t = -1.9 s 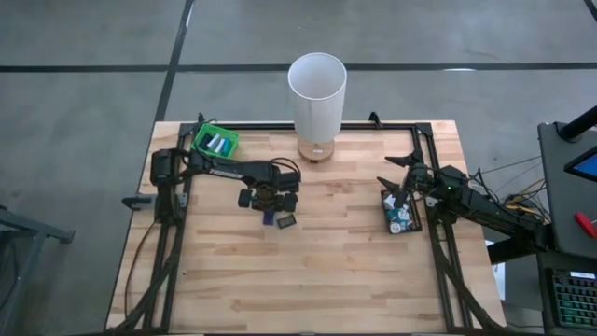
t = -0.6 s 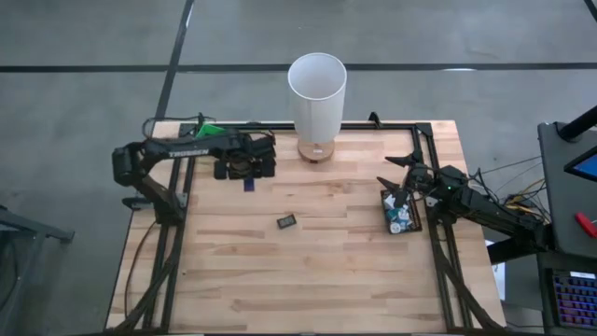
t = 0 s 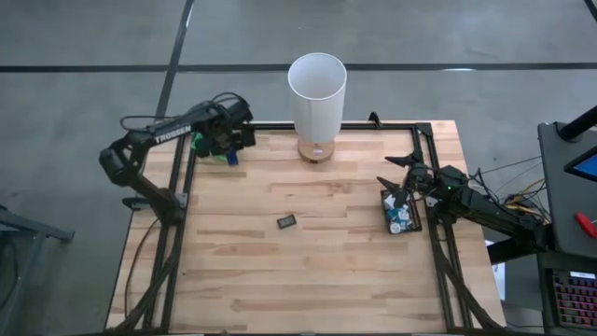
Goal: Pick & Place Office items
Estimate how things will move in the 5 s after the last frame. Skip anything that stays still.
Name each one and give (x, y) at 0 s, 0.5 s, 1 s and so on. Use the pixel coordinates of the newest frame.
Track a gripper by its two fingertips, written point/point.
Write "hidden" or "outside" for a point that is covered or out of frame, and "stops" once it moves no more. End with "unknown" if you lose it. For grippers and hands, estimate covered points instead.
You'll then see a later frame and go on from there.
small blue box: (231, 157) (217, 143) (213, 142) stops
robot's left gripper: (226, 153)/(235, 151) (210, 141)/(219, 137) (206, 137)/(215, 134) (205, 140)/(214, 137) (205, 141)/(216, 138) (212, 142)/(224, 140) (230, 140)/(242, 141) (265, 166)/(273, 175) (286, 202)/(289, 215) (287, 207)/(290, 221) (290, 214)/(293, 228)

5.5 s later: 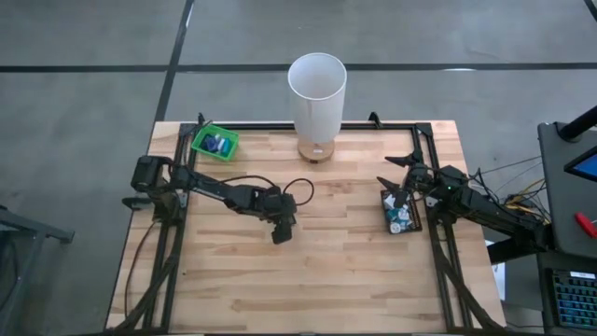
small black box: (286, 221) (286, 221) (286, 221) (287, 220) (287, 217) (287, 215) hidden hidden (227, 157) (222, 145) (224, 144)
robot's left gripper: (288, 211)/(291, 225) (287, 211)/(291, 224) (287, 211)/(290, 224) (288, 214)/(290, 222) (288, 214)/(290, 222) (289, 209)/(292, 217) (278, 190)/(284, 196) (249, 169)/(257, 170) (224, 151)/(233, 150) (215, 138)/(224, 137) (218, 139)/(227, 139)

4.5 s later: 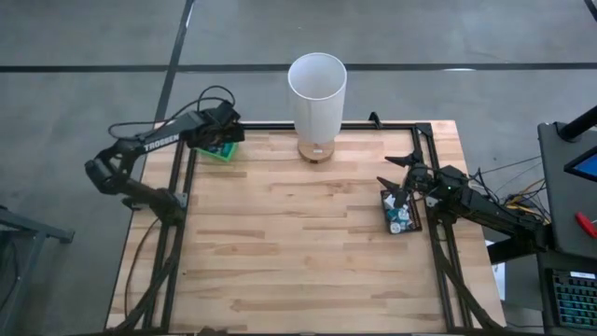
robot's left gripper: (215, 138)/(224, 137) (218, 139)/(227, 139) (220, 139)/(230, 139) (219, 141)/(231, 141) (219, 142)/(231, 142) (220, 136)/(232, 135) (236, 132)/(247, 134) (268, 140)/(276, 150) (281, 161)/(283, 175) (259, 165)/(260, 180) (241, 171)/(242, 187)

